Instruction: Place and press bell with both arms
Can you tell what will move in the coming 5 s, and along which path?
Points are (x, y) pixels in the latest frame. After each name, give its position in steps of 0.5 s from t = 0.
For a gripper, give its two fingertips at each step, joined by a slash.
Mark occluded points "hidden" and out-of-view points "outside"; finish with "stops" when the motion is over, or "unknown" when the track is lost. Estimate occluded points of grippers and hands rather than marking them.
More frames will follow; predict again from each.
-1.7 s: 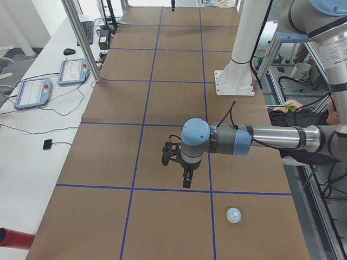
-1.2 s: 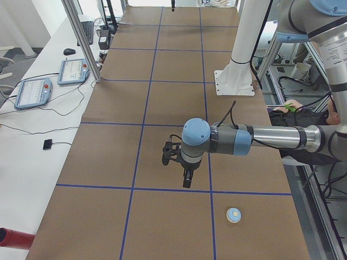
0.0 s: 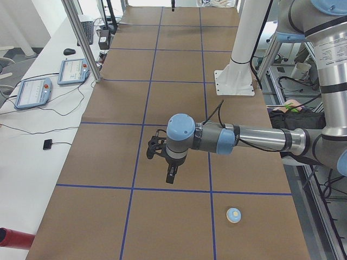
robot's left gripper: (171, 180)/(176, 162) (170, 174)/(176, 157) (188, 182)/(194, 165) (210, 197)/(215, 180) (223, 215)/(227, 197) (231, 224)/(234, 205) (232, 223)/(236, 204) (230, 221)/(234, 203) (231, 222)/(236, 205) stops

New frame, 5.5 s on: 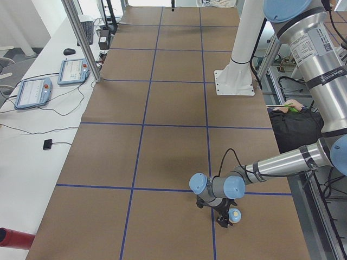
small blue bell: (234, 215) (234, 215) (234, 215) (232, 212) (226, 200) (220, 189) (203, 163) (186, 137) (172, 114) (168, 98) (164, 82)
robot's left gripper: (231, 224)/(235, 206) (232, 223)/(236, 208) (232, 223)/(236, 209) (232, 222)/(235, 209) (227, 215)/(231, 203) (218, 197)/(222, 186) (202, 168)/(205, 158) (181, 139)/(184, 130) (167, 110)/(169, 103) (161, 86)/(162, 80) (160, 79)/(161, 74)

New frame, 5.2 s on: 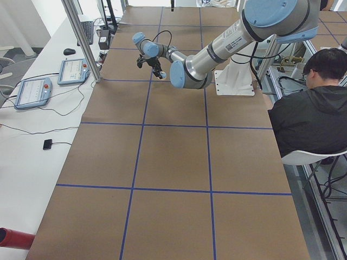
robot's left gripper: (162, 79)/(162, 74) (162, 82)/(163, 74) (158, 77)/(159, 69) (147, 78)/(149, 69) (139, 101)/(145, 91) (149, 135)/(157, 122) (166, 171)/(174, 154) (184, 191)/(190, 171) (187, 193)/(192, 173) stops
robot's right gripper: (173, 14)/(173, 9) (173, 14)/(173, 9) (172, 13)/(171, 9) (167, 13)/(166, 9) (161, 18)/(160, 15) (158, 30)/(157, 26) (160, 44)/(160, 38) (162, 62)/(161, 56) (160, 73)/(160, 72) (159, 76)/(159, 76) (161, 77)/(161, 77)

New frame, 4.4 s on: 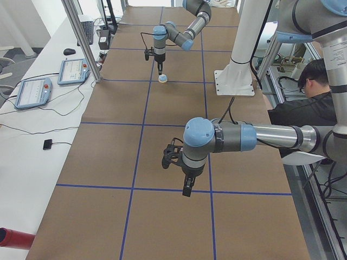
robot's left gripper: (187, 193)/(192, 173) (187, 193)/(192, 173) (188, 194)/(193, 174) (189, 194)/(194, 174) (189, 193)/(194, 173) (189, 193)/(193, 172) (182, 186)/(186, 166) (175, 178)/(179, 159) (176, 178)/(180, 160) (182, 180)/(185, 161) (185, 183)/(187, 164)
robot's right gripper: (159, 76)/(159, 76) (160, 76)/(160, 76) (162, 77)/(162, 77) (162, 77)/(162, 77) (159, 74)/(159, 74) (151, 66)/(152, 63) (148, 43)/(148, 38) (151, 22)/(150, 17) (164, 10)/(162, 6) (175, 7)/(174, 2) (175, 6)/(175, 1)

